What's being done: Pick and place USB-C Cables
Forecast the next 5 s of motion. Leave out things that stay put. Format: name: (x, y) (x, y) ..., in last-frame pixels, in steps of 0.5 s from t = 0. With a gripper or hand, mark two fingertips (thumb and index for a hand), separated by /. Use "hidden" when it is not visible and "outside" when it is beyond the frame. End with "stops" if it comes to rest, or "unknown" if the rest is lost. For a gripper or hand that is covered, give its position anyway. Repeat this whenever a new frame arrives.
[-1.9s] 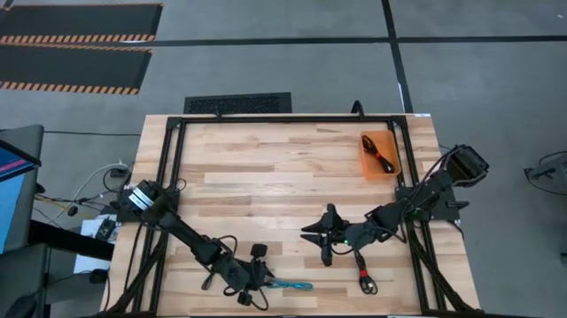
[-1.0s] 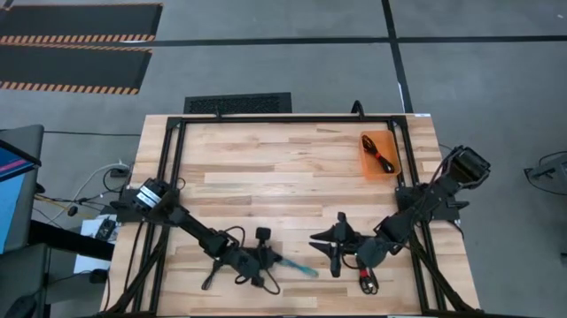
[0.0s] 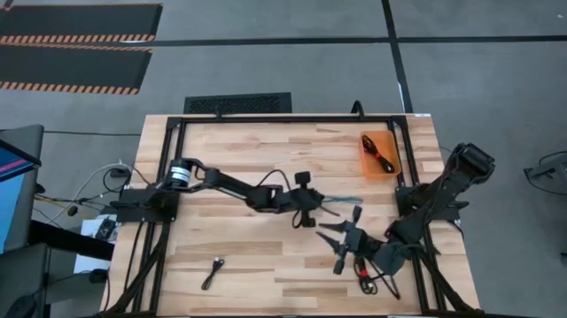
blue coiled cable: (341, 200) (353, 170) (366, 151) (377, 154) (373, 155) (367, 153) stops
human hand: outside outside outside (339, 316)/(349, 314) (343, 316)/(352, 314) (322, 307)/(332, 312) outside outside outside outside outside
robot's left gripper: (324, 197)/(324, 197) (337, 158)/(337, 158) (355, 144)/(355, 144) (369, 143)/(369, 143) (371, 143)/(367, 144) (362, 121)/(359, 127) (355, 126)/(354, 133) (327, 162)/(327, 169) (325, 189)/(325, 190) (309, 194)/(309, 194) (274, 208)/(274, 208)
robot's right gripper: (315, 232)/(318, 224) (339, 207)/(343, 200) (350, 197)/(354, 189) (358, 187)/(362, 180) (358, 187)/(362, 180) (358, 184)/(362, 177) (357, 180)/(361, 173) (358, 186)/(362, 179) (359, 189)/(362, 182) (360, 192)/(364, 184) (353, 175)/(358, 169)

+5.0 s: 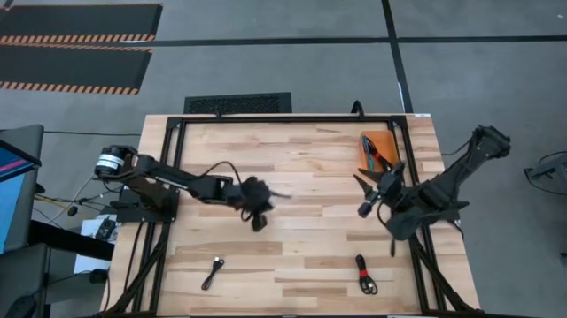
small black cable: (213, 273) (213, 273) hidden hidden hidden (247, 240) (266, 241) (276, 258) (276, 246) (285, 231) (297, 205)
robot's left gripper: (274, 208)/(274, 208) (234, 250)/(234, 250) (218, 260)/(219, 268) (219, 260)/(220, 267) (231, 249)/(231, 250) (257, 235)/(257, 236) (275, 240)/(275, 240) (280, 260)/(280, 261) (275, 249)/(275, 249) (286, 232)/(286, 233) (297, 206)/(297, 206)
robot's right gripper: (353, 175)/(358, 169) (328, 189)/(333, 183) (317, 198)/(321, 192) (312, 207)/(316, 200) (306, 208)/(310, 202) (300, 214)/(303, 208) (292, 229)/(296, 221) (293, 258)/(295, 244) (286, 248)/(288, 234) (283, 236)/(283, 227) (294, 217)/(294, 216)

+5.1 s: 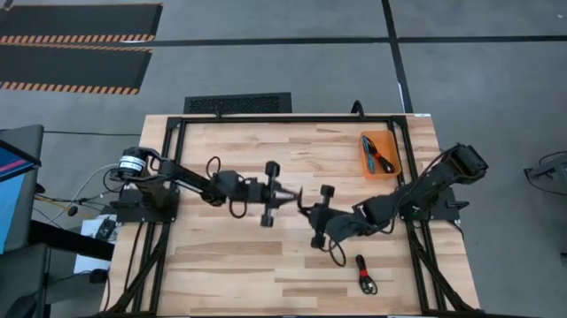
small black cable: (299, 200) (330, 160) (374, 140) hidden hidden (370, 150) stops
robot's left gripper: (300, 195)/(300, 196) (305, 163)/(307, 177) (304, 162)/(307, 178) (304, 163)/(307, 178) (304, 163)/(306, 179) (304, 163)/(306, 179) (305, 169)/(306, 184) (306, 179)/(307, 195) (304, 203)/(303, 220) (300, 211)/(299, 227) (300, 209)/(300, 226)
robot's right gripper: (297, 211)/(298, 210) (332, 170)/(333, 169) (372, 156)/(373, 155) (377, 156)/(379, 156) (376, 160)/(382, 157) (366, 164)/(375, 159) (352, 190)/(359, 185) (346, 226)/(350, 222) (353, 264)/(358, 259) (361, 273)/(366, 267) (360, 267)/(366, 261)

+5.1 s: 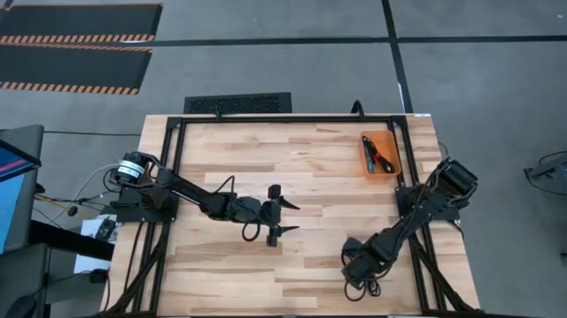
black cable with red strap: (368, 276) (371, 269) hidden (313, 237) (306, 233) (299, 230) (296, 225) (299, 219) (312, 207) (333, 189) (359, 174)
robot's left gripper: (300, 209)/(299, 226) (300, 209)/(300, 225) (301, 215)/(299, 231) (302, 222)/(298, 239) (302, 224)/(299, 239) (301, 231)/(300, 232) (302, 224)/(302, 224) (302, 219)/(302, 219) (303, 210)/(303, 210) (336, 191)/(336, 191) (362, 174)/(362, 174)
robot's right gripper: (359, 268)/(363, 263) (348, 264)/(348, 263) (322, 262)/(322, 262) (299, 236)/(299, 235) (292, 227)/(292, 227) (291, 230)/(291, 230) (292, 240)/(295, 233) (314, 233)/(321, 221) (333, 224)/(340, 216) (335, 230)/(341, 224) (345, 248)/(349, 241)

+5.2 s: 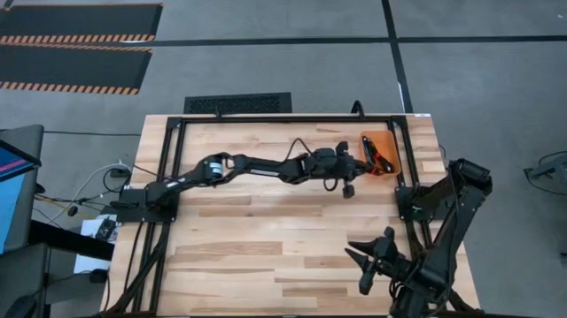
black cable with red strap: (369, 168) (373, 162) (364, 171) (353, 169) (347, 164) (341, 160) (340, 160) stops
robot's left gripper: (370, 170)/(370, 170) (371, 154)/(372, 156) (367, 152)/(371, 162) (366, 160)/(369, 171) (348, 157)/(354, 166) (346, 164)/(351, 173) (341, 159)/(344, 168) (334, 155)/(336, 163) (329, 154)/(333, 165) (328, 155)/(331, 163) (331, 158)/(332, 161)

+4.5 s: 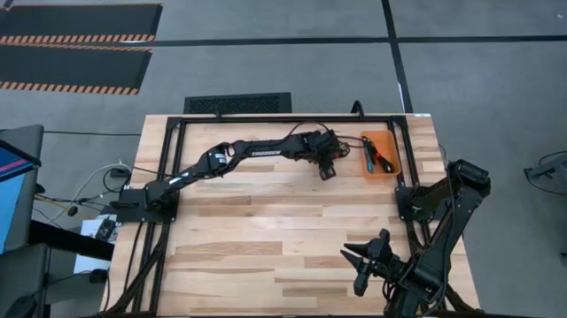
black cable with red strap: (336, 157) (337, 159) (344, 174) (357, 187) (380, 155) (381, 148) (378, 159) stops
robot's left gripper: (328, 155)/(331, 163) (331, 158)/(332, 161) (334, 169)/(335, 171) (348, 188)/(347, 189) (375, 156)/(376, 158) (374, 154)/(375, 156) (372, 155)/(375, 164) (373, 164)/(373, 169) (368, 206)/(368, 206) (350, 223)/(350, 223) (288, 183)/(288, 183)
robot's right gripper: (340, 251)/(344, 245) (340, 251)/(343, 245) (340, 251)/(343, 245) (340, 252)/(343, 245) (338, 253)/(342, 246) (337, 252)/(340, 245) (336, 251)/(340, 245) (337, 255)/(340, 248) (342, 251)/(345, 243) (362, 271)/(364, 262) (342, 240)/(346, 232)

